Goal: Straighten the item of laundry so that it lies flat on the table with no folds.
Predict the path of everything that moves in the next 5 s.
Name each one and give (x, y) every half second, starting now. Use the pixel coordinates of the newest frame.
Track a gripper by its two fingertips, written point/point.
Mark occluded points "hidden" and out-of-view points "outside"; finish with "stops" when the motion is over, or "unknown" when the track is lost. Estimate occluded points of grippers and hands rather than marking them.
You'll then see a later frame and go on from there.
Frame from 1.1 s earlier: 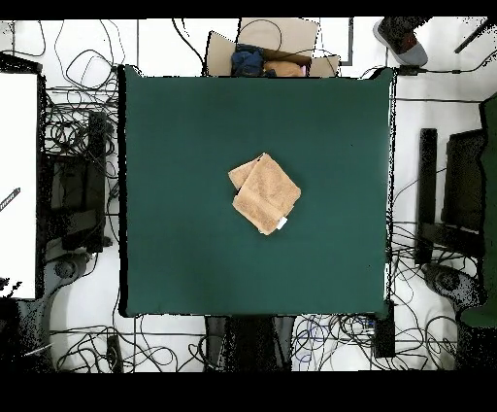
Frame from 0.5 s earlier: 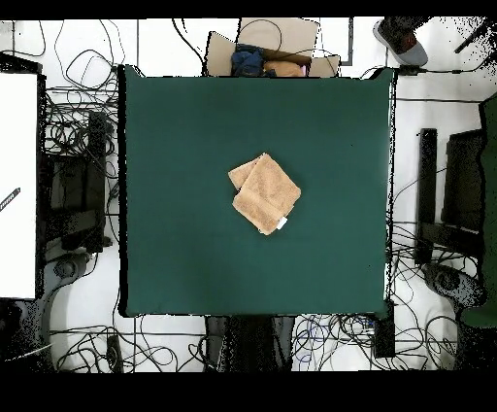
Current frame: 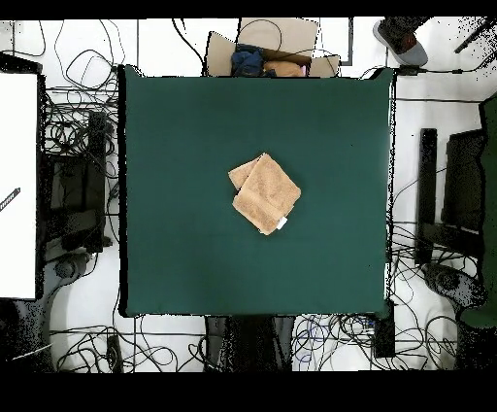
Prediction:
gripper: outside outside/(4, 301) (3, 310)/(22, 306) (20, 301)/(38, 297) (30, 329)/(45, 326) (30, 332)/(46, 330) (39, 308)/(56, 307) (56, 308)/(71, 306) (59, 340)/(75, 337) (21, 404)/(40, 400) outside

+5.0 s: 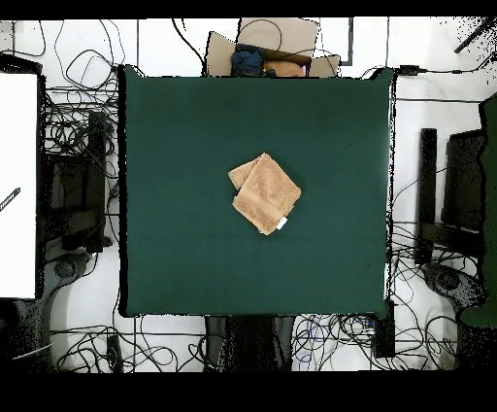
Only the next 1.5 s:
gripper: outside outside outside outside/(5, 409)

